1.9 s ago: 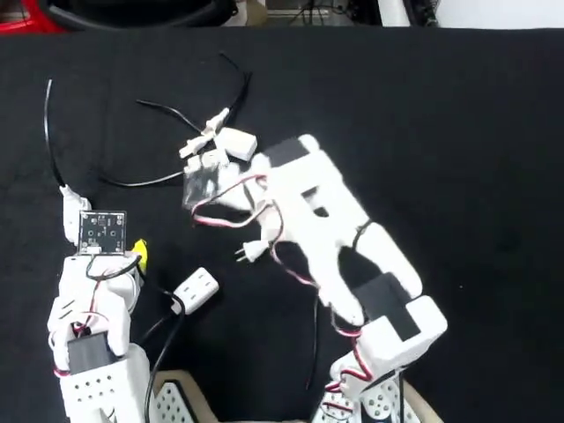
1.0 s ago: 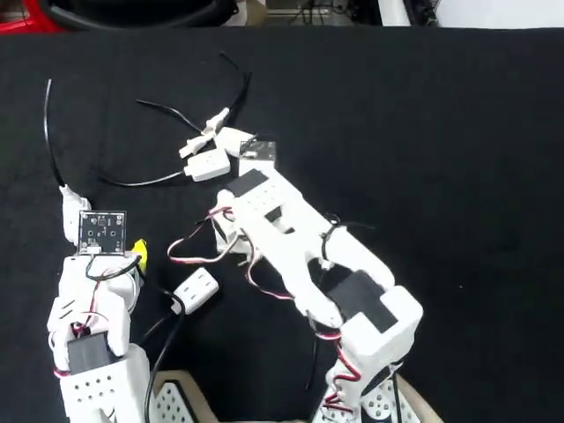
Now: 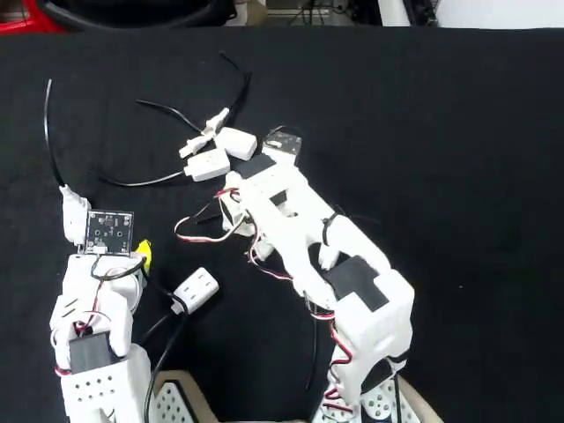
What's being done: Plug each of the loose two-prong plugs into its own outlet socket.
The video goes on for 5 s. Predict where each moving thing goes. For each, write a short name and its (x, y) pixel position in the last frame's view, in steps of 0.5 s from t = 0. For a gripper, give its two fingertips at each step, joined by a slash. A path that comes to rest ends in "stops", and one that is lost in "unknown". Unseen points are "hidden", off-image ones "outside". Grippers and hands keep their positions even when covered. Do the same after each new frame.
white two-prong plug with black cord: (263, 249) (265, 253) (267, 258) (268, 264) (267, 272) (273, 275) (275, 274) (274, 273) hidden hidden hidden
left gripper: (145, 240)/(115, 240) (145, 240)/(115, 240) (145, 240)/(115, 240) (145, 240)/(115, 240) (145, 240)/(115, 240) (145, 240)/(115, 240) (146, 240)/(116, 240) (146, 240)/(116, 240) (146, 240)/(116, 240) (159, 243)/(131, 241) (179, 249)/(155, 244)
right gripper: (253, 244)/(273, 249) (255, 247)/(275, 249) (258, 250)/(277, 249) (259, 256)/(277, 253) (258, 267)/(276, 261) (264, 269)/(281, 263) (264, 268)/(282, 262) (264, 269)/(281, 263) (254, 271)/(271, 264) (237, 266)/(252, 257) (219, 255)/(233, 246)

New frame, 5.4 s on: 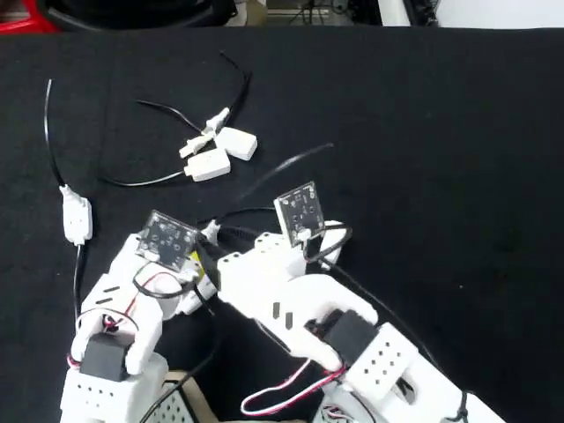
white two-prong plug with black cord: (209, 235) hidden hidden hidden hidden hidden hidden hidden (208, 276) hidden hidden
left gripper: (196, 253)/(175, 247) (162, 268)/(143, 262) (136, 280)/(118, 275) (135, 280)/(116, 275) (135, 280)/(116, 275) (135, 280)/(116, 275) (135, 280)/(116, 275) (135, 280)/(116, 275) (168, 287)/(144, 278) (206, 308)/(186, 285) (174, 280)/(152, 262)
right gripper: (204, 246)/(218, 236) (204, 266)/(218, 256) (204, 283)/(217, 271) (201, 284)/(213, 271) (200, 283)/(212, 271) (202, 283)/(214, 271) (203, 284)/(218, 270) (204, 286)/(224, 269) (284, 270)/(307, 256) (395, 247)/(421, 243) (394, 246)/(421, 243)

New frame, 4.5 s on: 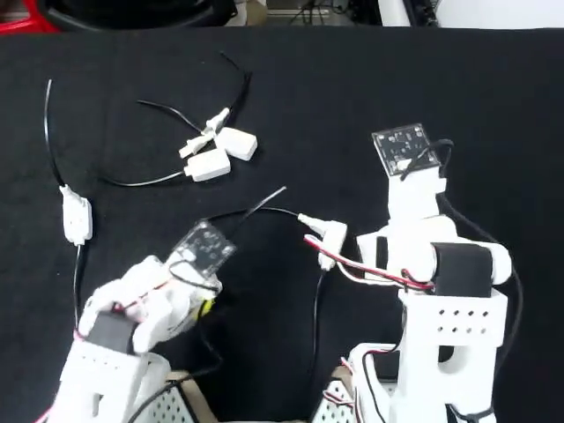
white outlet socket with black cord: (208, 165) (208, 165) (208, 165) (208, 165) (208, 165) (208, 165) (208, 165) (210, 165) (214, 167) (207, 182) (200, 248)
left gripper: (206, 308)/(186, 285) (174, 280)/(152, 262) (141, 252)/(118, 240) (118, 227)/(96, 216) (150, 208)/(131, 194) (183, 188)/(165, 172) (211, 175)/(195, 155) (220, 185)/(203, 159) (219, 183)/(208, 157) (212, 200)/(200, 172) (214, 280)/(195, 239)
right gripper: (395, 247)/(421, 243) (394, 246)/(421, 243) (394, 246)/(421, 242) (382, 245)/(409, 241) (373, 243)/(399, 238) (364, 240)/(390, 235) (356, 238)/(382, 233) (356, 238)/(382, 233) (356, 238)/(382, 233) (355, 239)/(381, 234) (347, 242)/(373, 236)

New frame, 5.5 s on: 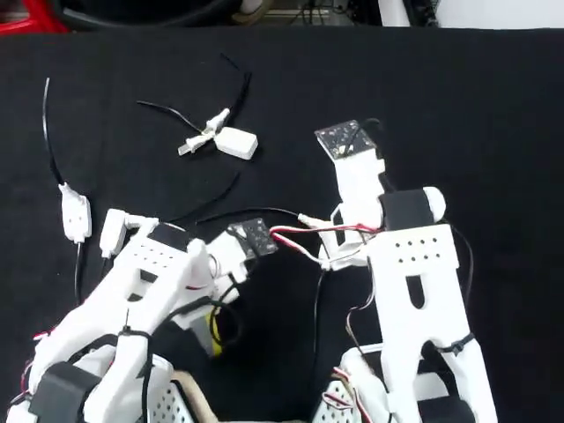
white outlet socket with black cord: (193, 310) (192, 312) (191, 313) hidden (199, 299) (205, 279) hidden hidden (204, 282) (201, 281) (197, 275)
left gripper: (217, 355)/(190, 301) (231, 359)/(194, 303) (243, 360)/(199, 304) (233, 353)/(199, 303) (209, 323)/(194, 289) (208, 297)/(195, 270) (219, 309)/(198, 274) (230, 321)/(201, 277) (228, 311)/(203, 274) (211, 298)/(196, 269) (197, 290)/(190, 263)

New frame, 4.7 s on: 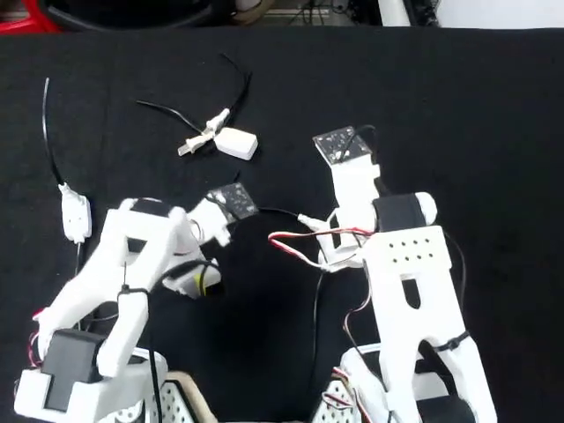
white outlet socket with black cord: (199, 279) (196, 271) (192, 262) (199, 264) (209, 279) stops
left gripper: (203, 293)/(192, 267) (193, 286)/(187, 259) (183, 279)/(183, 250) (187, 280)/(189, 252) (208, 294)/(200, 267) (195, 287)/(180, 264) (146, 269)/(122, 260) (137, 271)/(111, 265) (138, 274)/(112, 268) (137, 270)/(112, 265) (139, 274)/(113, 268)
right gripper: (337, 249)/(361, 242) (337, 249)/(361, 242) (337, 249)/(361, 242) (337, 251)/(361, 244) (336, 252)/(361, 245) (332, 236)/(358, 229) (261, 213)/(286, 207) (218, 172)/(241, 173) (199, 145)/(221, 154) (200, 149)/(220, 159) (205, 149)/(225, 159)

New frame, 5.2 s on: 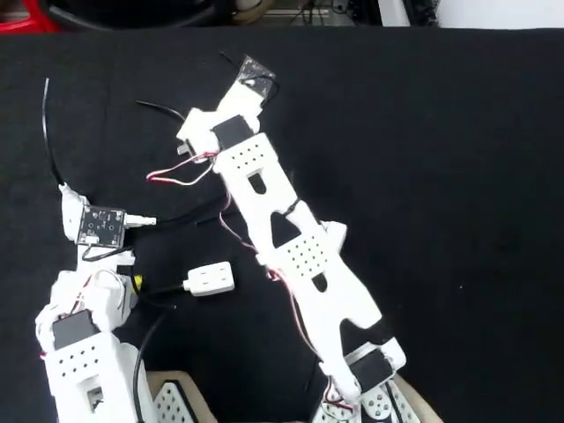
white outlet socket with black cord: hidden hidden hidden hidden (235, 143) (235, 143) (232, 146) (229, 149) (215, 170) (204, 183) (204, 183)
left gripper: (140, 278)/(115, 271) (137, 267)/(114, 263) (136, 268)/(113, 264) (134, 238)/(109, 239) (167, 129)/(123, 143) (221, 107)/(188, 105) (228, 115)/(194, 112) (235, 124)/(200, 119) (218, 145)/(199, 132) (195, 156)/(178, 143) (203, 156)/(182, 150)
right gripper: (207, 147)/(228, 157) (194, 133)/(218, 128) (212, 158)/(231, 138) (225, 171)/(237, 133) (262, 134)/(291, 113) (368, 228)/(390, 207) (370, 247)/(391, 229) (372, 267)/(392, 250) (372, 269)/(393, 254) (371, 262)/(392, 246) (365, 240)/(387, 227)

